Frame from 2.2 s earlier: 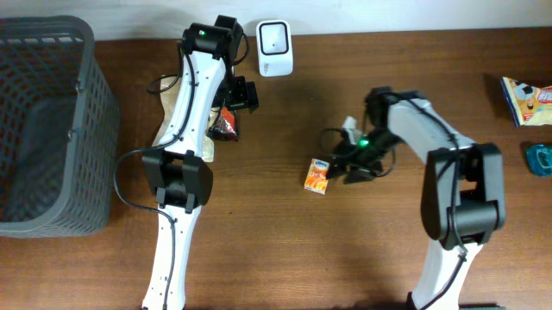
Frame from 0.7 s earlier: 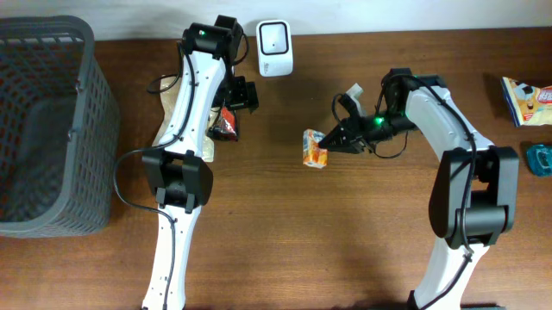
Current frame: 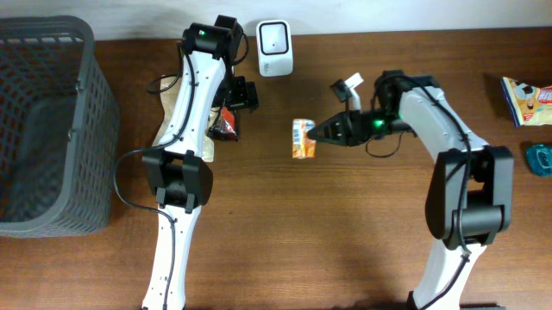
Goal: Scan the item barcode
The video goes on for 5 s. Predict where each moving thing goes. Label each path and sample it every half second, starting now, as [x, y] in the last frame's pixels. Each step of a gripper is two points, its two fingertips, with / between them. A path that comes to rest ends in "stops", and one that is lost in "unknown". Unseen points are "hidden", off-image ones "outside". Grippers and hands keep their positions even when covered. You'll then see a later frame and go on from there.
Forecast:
small orange box: [303, 139] [284, 151] hidden hidden hidden hidden hidden hidden hidden [273, 33] hidden
robot's left gripper: [211, 117]/[249, 110] [211, 117]/[249, 110] [211, 117]/[249, 110] [211, 117]/[249, 110] [211, 117]/[249, 110] [211, 117]/[250, 110] [196, 114]/[234, 108] [157, 117]/[194, 102] stops
robot's right gripper: [307, 135]/[307, 135] [288, 145]/[288, 145] [325, 108]/[325, 108] [351, 28]/[352, 28] [300, 33]/[301, 33] [290, 35]/[291, 34] [293, 31]/[293, 31] [282, 33]/[283, 32] [276, 37]/[276, 37] [283, 34]/[283, 33] [300, 22]/[300, 22]

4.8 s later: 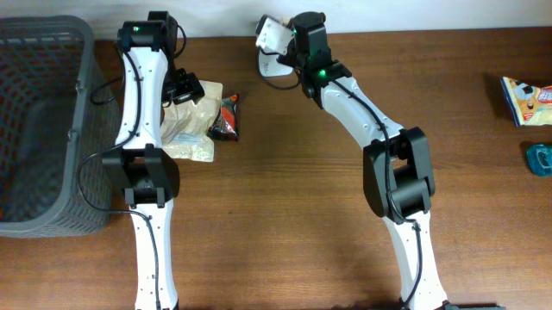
robot's left gripper: [158, 117]/[194, 102] [158, 117]/[194, 102] [158, 117]/[194, 102] [158, 117]/[194, 102] [157, 117]/[194, 103] [157, 117]/[194, 102] [158, 117]/[194, 103] [158, 117]/[194, 102] [184, 116]/[218, 99] [225, 110]/[262, 113] [216, 121]/[244, 122]
robot's right gripper: [288, 28]/[289, 28] [299, 23]/[300, 23] [277, 39]/[277, 39] [306, 12]/[306, 12] [528, 50]/[529, 50] outside outside outside [543, 72]/outside stops

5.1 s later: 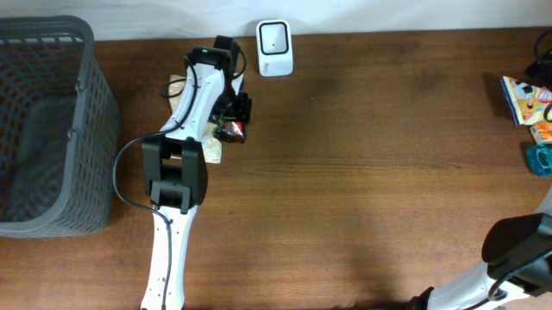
red and black snack packet: [231, 124] [263, 146] [316, 176] [316, 176] [316, 176] [316, 176] [316, 176] [316, 176] [315, 178] [313, 182] [315, 187]
robot's left gripper: [221, 122]/[246, 123] [265, 137]/[272, 140] [320, 165]/[329, 168] [249, 90]/[289, 93] [185, 129]/[233, 126] [136, 155]/[182, 137] stops
robot's right gripper: [543, 72]/outside [543, 72]/outside [543, 72]/outside [543, 72]/outside [513, 76]/[549, 110] [367, 111]/[399, 142] [328, 139]/[349, 169] [317, 161]/[332, 186] [319, 169]/[331, 190] [315, 170]/[326, 189] [325, 178]/[332, 189]

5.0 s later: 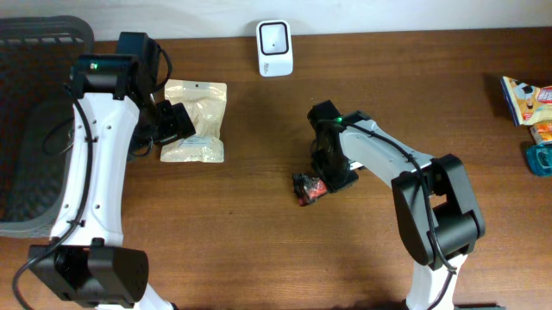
red and black snack packet: [315, 187] [312, 189] [310, 193] [312, 132] [310, 71] [287, 47] [249, 55] [260, 56] [342, 59] [469, 86] [542, 130]
robot's right gripper: [325, 178]/[332, 189] [320, 178]/[329, 191] [320, 183]/[324, 188] [330, 142]/[335, 145] [315, 45]/[320, 47] [295, 28]/[298, 29] [265, 39]/[267, 42] [280, 45]/[282, 48] [329, 33]/[331, 37] [516, 83]/[517, 86] outside

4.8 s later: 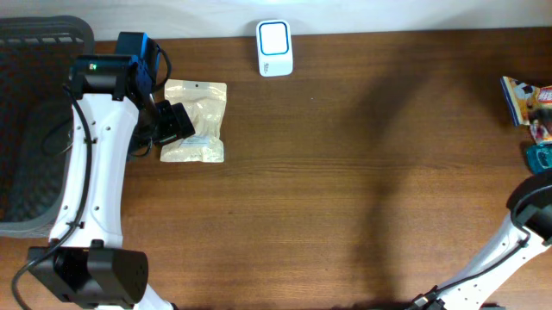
red and black snack packet: [543, 122] [540, 141] [538, 149] stops
beige plastic pouch: [194, 121] [194, 121] [194, 121] [194, 121] [194, 121] [194, 121] [194, 121] [213, 130] [245, 144] [277, 159] [298, 168]
teal container: [541, 160] [543, 169] stops
robot's left gripper: [135, 157]/[181, 138] [135, 157]/[181, 138] [135, 157]/[181, 138] [136, 157]/[182, 138] [136, 157]/[182, 138] [137, 150]/[182, 131] [146, 134]/[190, 116] [172, 111]/[208, 103] [169, 123]/[206, 119] [233, 145]/[263, 148] [298, 150]/[327, 156]
robot's right gripper: outside outside [524, 85]/[525, 86] [371, 81]/[371, 81] [369, 85]/[370, 85] [360, 81]/[394, 89] [407, 75]/[456, 78] [415, 74]/[465, 77] stops

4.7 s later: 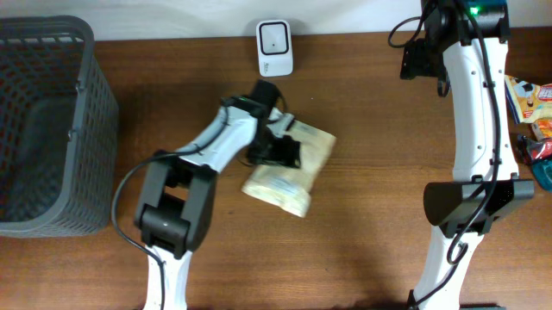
beige plastic pouch: [290, 164] [303, 171] [316, 178] [318, 179] [318, 179] [318, 179] [317, 181] [313, 184] [311, 184] [315, 179] [316, 174]
robot's left gripper: [274, 163]/[301, 166] [255, 114]/[298, 121] [162, 86]/[209, 74] [135, 125]/[188, 116] [87, 159]/[136, 133] stops
robot's right gripper: [416, 74]/[465, 77] [416, 74]/[465, 77] [408, 59]/[456, 65] [344, 106]/[386, 113] [331, 125]/[374, 141] [313, 156]/[351, 172] [310, 177]/[343, 197] [297, 180]/[329, 197] [306, 184]/[322, 192] [318, 181]/[322, 183] [325, 178]/[325, 178]

